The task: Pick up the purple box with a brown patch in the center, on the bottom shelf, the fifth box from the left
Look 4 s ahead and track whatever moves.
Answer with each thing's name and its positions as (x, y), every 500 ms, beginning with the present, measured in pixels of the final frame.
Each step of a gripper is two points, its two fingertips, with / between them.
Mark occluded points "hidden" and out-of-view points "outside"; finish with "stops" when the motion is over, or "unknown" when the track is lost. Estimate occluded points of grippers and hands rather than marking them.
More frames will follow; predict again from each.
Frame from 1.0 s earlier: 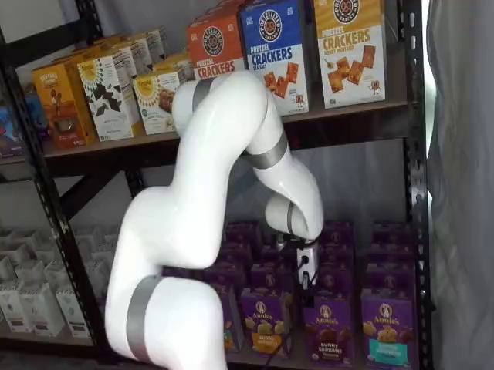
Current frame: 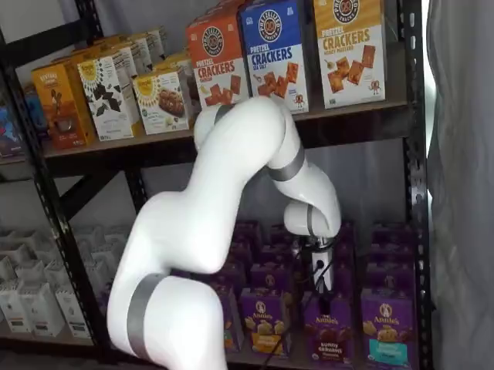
purple chocolate Bunny Grahams box: (329, 328) (329, 328) (329, 328) (329, 328) (329, 328) (329, 328) (326, 329) (320, 329) (311, 328)
gripper: (325, 310)/(327, 287) (326, 319)/(328, 295) (324, 320)/(326, 299) (324, 319)/(325, 303) (324, 317)/(325, 305) (324, 317)/(325, 307) (322, 316)/(323, 306) (316, 317)/(317, 307) (305, 313)/(307, 303)

